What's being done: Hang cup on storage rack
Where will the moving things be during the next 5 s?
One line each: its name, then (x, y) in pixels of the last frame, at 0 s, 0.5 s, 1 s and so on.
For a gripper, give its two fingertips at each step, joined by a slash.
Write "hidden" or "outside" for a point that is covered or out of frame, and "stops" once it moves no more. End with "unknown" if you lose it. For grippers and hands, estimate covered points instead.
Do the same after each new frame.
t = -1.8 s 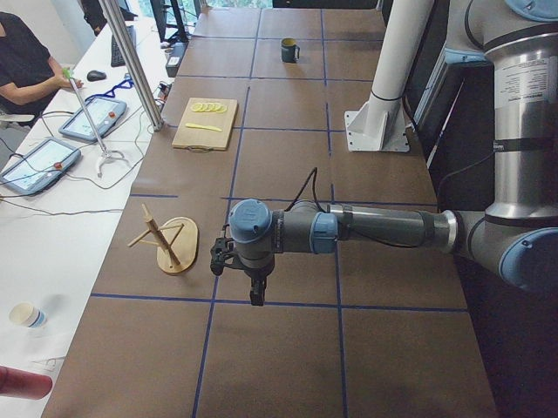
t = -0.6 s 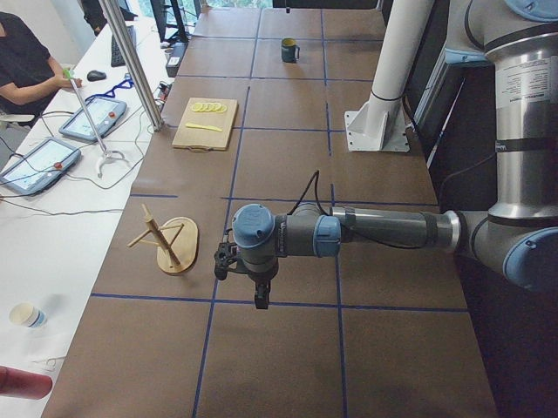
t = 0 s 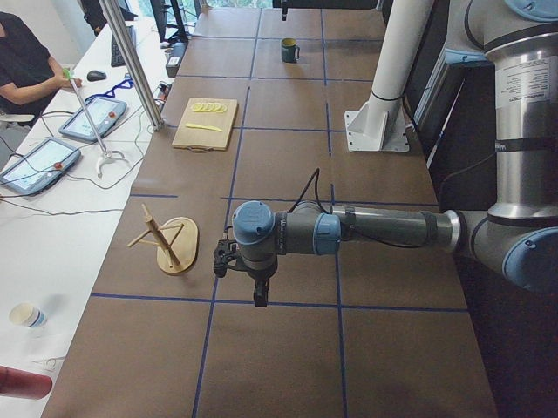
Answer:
dark teal mug: (289, 50) (289, 50) (289, 50) (289, 50) (289, 51) (284, 64) (274, 88) (265, 113) (261, 121) stops
robot's left gripper: (264, 301)/(267, 269) (263, 299)/(266, 268) (263, 300)/(266, 268) (264, 300)/(267, 269) (264, 300)/(267, 269) (264, 300)/(267, 269) (263, 299)/(266, 268) (260, 297)/(265, 266) (260, 297)/(265, 266) (256, 285)/(262, 254) (239, 231)/(257, 209)
robot's right gripper: (286, 21)/(286, 15) (285, 27)/(285, 21) (288, 40)/(287, 33) (289, 45)/(289, 37) (289, 45)/(289, 42) (282, 51)/(282, 51) (274, 81)/(274, 80) (266, 108)/(266, 107) (266, 114)/(266, 113) (265, 108)/(269, 103) (259, 72)/(268, 67)

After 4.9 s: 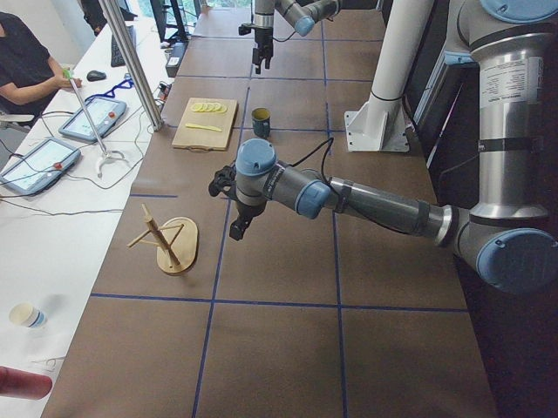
dark teal mug: (261, 122) (261, 122) (261, 122) (261, 122) (261, 122) (261, 122) (259, 120) (255, 117) (252, 115) (236, 122) (210, 138)
robot's left gripper: (240, 238)/(257, 214) (238, 198)/(258, 181) (240, 160)/(257, 147) (249, 140)/(267, 132) (258, 139)/(276, 132) (260, 134)/(277, 128) (260, 134)/(275, 129) (263, 134)/(271, 131) (263, 130)/(267, 128) (247, 129)/(250, 125) (227, 143)/(228, 138)
robot's right gripper: (260, 75)/(268, 70) (260, 60)/(267, 56) (259, 57)/(266, 52) (258, 53)/(264, 47) (257, 50)/(262, 44) (256, 49)/(261, 44) stops

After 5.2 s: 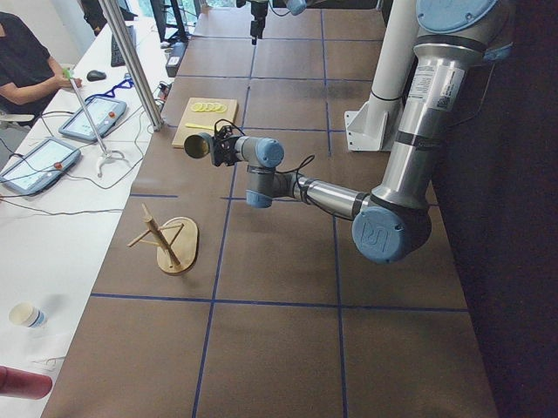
dark teal mug: (199, 145) (176, 155) (154, 165) (145, 172) (142, 179) (139, 187) (144, 197) (148, 206) (149, 211) stops
robot's left gripper: (215, 148)/(214, 142) (189, 153)/(186, 148) (166, 153)/(162, 149) (158, 162)/(153, 160) (152, 168)/(146, 166) (152, 177)/(146, 176) (158, 193)/(153, 192) (160, 195)/(154, 194) (163, 197)/(152, 195) (177, 193)/(155, 187) (194, 197)/(187, 174)

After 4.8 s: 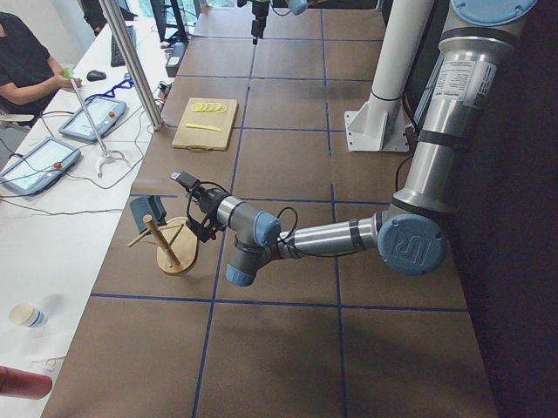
robot's left gripper: (186, 193)/(172, 176) (210, 209)/(210, 182) (219, 233)/(223, 205) (200, 262)/(209, 235) (195, 287)/(207, 259) (205, 309)/(216, 279) (216, 299)/(224, 269) (252, 297)/(256, 267) (265, 304)/(268, 275) (265, 301)/(269, 272) (263, 299)/(268, 270)
robot's right gripper: (257, 45)/(262, 39) (259, 45)/(264, 39) (261, 44)/(265, 38) (263, 30)/(265, 23) (272, 20)/(274, 13) (276, 15)/(277, 9) stops

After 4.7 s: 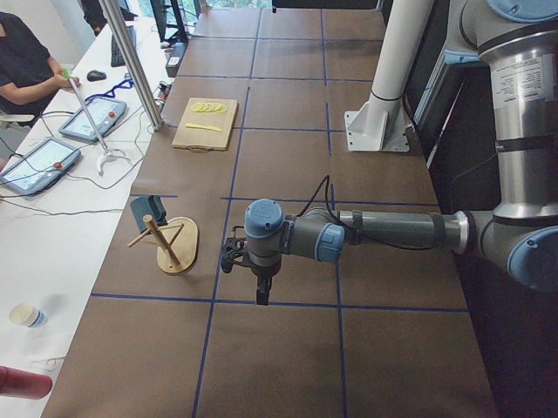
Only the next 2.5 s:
robot's left gripper: (264, 301)/(269, 271) (260, 296)/(266, 267) (257, 296)/(265, 267) (258, 282)/(267, 254) (276, 280)/(284, 252) (280, 295)/(288, 268)

